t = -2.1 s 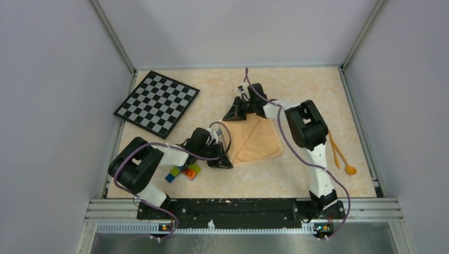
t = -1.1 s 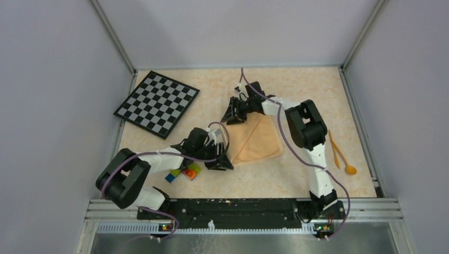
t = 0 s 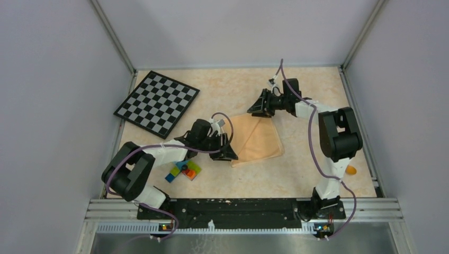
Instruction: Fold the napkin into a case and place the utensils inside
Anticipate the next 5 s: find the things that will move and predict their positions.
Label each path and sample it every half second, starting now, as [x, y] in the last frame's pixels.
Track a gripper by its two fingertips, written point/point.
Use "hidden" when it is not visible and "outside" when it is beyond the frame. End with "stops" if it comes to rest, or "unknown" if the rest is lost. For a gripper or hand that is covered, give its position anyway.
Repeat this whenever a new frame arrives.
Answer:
robot's left gripper: [232, 159]/[238, 158] [235, 163]/[240, 162] [232, 160]/[239, 159] [227, 129]/[233, 127] [221, 123]/[227, 122] [221, 125]/[225, 124] [222, 125]/[222, 125] stops
robot's right gripper: [247, 112]/[251, 115] [245, 116]/[248, 119] [238, 121]/[241, 124] [238, 123]/[240, 125] [235, 131]/[237, 132] [236, 131]/[237, 132] [231, 137]/[232, 138] [229, 148]/[231, 149] [229, 157]/[231, 158] [233, 160]/[235, 161] [225, 164]/[227, 165]

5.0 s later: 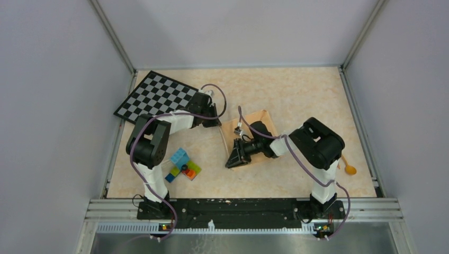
robot's left gripper: [220, 125]/[220, 125] [220, 125]/[220, 125] [223, 119]/[225, 118] [239, 151]/[239, 151] [238, 160]/[238, 160] [234, 145]/[239, 145] [200, 138]/[211, 138] [198, 144]/[211, 142] [186, 130]/[203, 126] [178, 121]/[197, 117] [180, 122]/[200, 120]
robot's right gripper: [225, 165]/[227, 166] [235, 157]/[238, 158] [251, 119]/[254, 122] [246, 115]/[248, 116] [243, 110]/[244, 112] [253, 104]/[262, 106] [240, 156]/[250, 150] [237, 157]/[248, 151] [223, 160]/[230, 155] [229, 160]/[235, 155] [233, 167]/[239, 163]

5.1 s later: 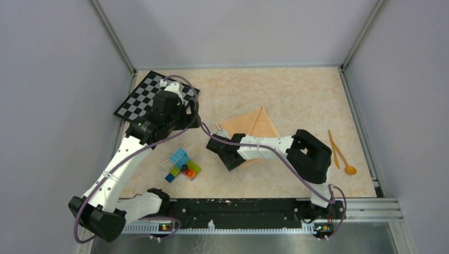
peach cloth napkin: [250, 138] [251, 138] [251, 137] [253, 135] [253, 135] [252, 135] [252, 136] [252, 137] [252, 138] [253, 138] [240, 137]
robot's left gripper: [179, 121]/[199, 119] [174, 127]/[195, 127] [197, 144]/[213, 138] [218, 147]/[229, 136] [225, 140]/[232, 128] [223, 132]/[227, 124] [222, 129]/[222, 129] stops
robot's right gripper: [233, 166]/[238, 162] [238, 164]/[238, 164] [239, 160]/[239, 160] [245, 156]/[245, 156] [241, 153]/[241, 153] [242, 155]/[242, 155] [243, 165]/[246, 163] [232, 154]/[239, 148] [232, 158]/[237, 153] [233, 163]/[239, 158] [239, 157]/[240, 157]

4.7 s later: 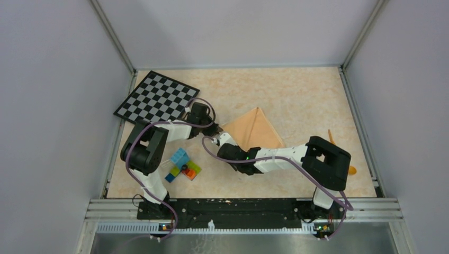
peach cloth napkin: [253, 138] [228, 136] [200, 130] [217, 137] [238, 141] stops
robot's left gripper: [221, 130]/[221, 130] [216, 130]/[216, 130] [198, 93]/[198, 93] [249, 121]/[249, 121] [256, 117]/[265, 119] [254, 116]/[266, 120] [257, 159]/[266, 162] [259, 157]/[267, 160] [261, 161]/[261, 161] stops
robot's right gripper: [235, 160]/[238, 158] [236, 156]/[236, 156] [197, 143]/[197, 143] [246, 152]/[246, 152] [258, 162]/[265, 164] [270, 138]/[277, 141] [266, 140]/[269, 141] [267, 156]/[269, 158] [264, 160]/[265, 160] stops

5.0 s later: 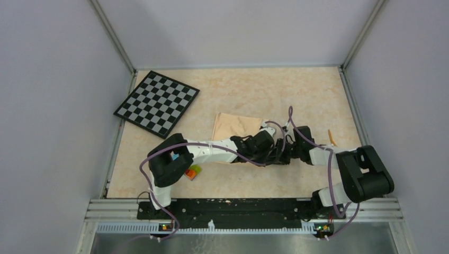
peach cloth napkin: [239, 139] [240, 140] [243, 141] [251, 141] [252, 140] stops
robot's left gripper: [264, 162]/[264, 162] [251, 149]/[262, 152] [232, 146]/[242, 149] [220, 131]/[229, 130] [231, 119]/[235, 118] [228, 122]/[231, 122] [228, 121]/[234, 120] [222, 128]/[232, 126] [207, 112]/[222, 111] [184, 119]/[202, 118] [181, 123]/[198, 121]
robot's right gripper: [264, 161]/[265, 162] [264, 160]/[270, 162] [264, 162]/[265, 162] [282, 150]/[285, 151] [261, 115]/[266, 117] [270, 122]/[274, 125] [266, 105]/[269, 108] [265, 113]/[268, 115] [246, 125]/[259, 123] [231, 167]/[243, 163] [232, 164]/[240, 161]

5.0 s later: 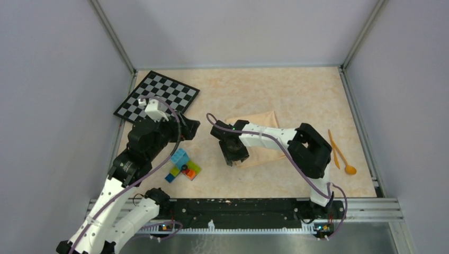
peach cloth napkin: [255, 140] [255, 140] [253, 140] [255, 143] [255, 144] [255, 145] [241, 149] [234, 149] stops
robot's left gripper: [181, 123]/[198, 121] [179, 124]/[197, 122] [185, 128]/[202, 124] [214, 139]/[225, 130] [223, 141]/[231, 132] [225, 132]/[228, 130] [209, 131]/[209, 131] [205, 134]/[205, 134] [205, 136]/[205, 136] stops
robot's right gripper: [232, 164]/[241, 161] [240, 163]/[241, 162] [240, 165]/[241, 164] [241, 157]/[241, 157] [243, 157]/[243, 157] [242, 157]/[242, 157] [232, 167]/[232, 167] [223, 177]/[225, 175] [216, 176]/[225, 169] [214, 177]/[224, 169] [222, 171]/[223, 171]

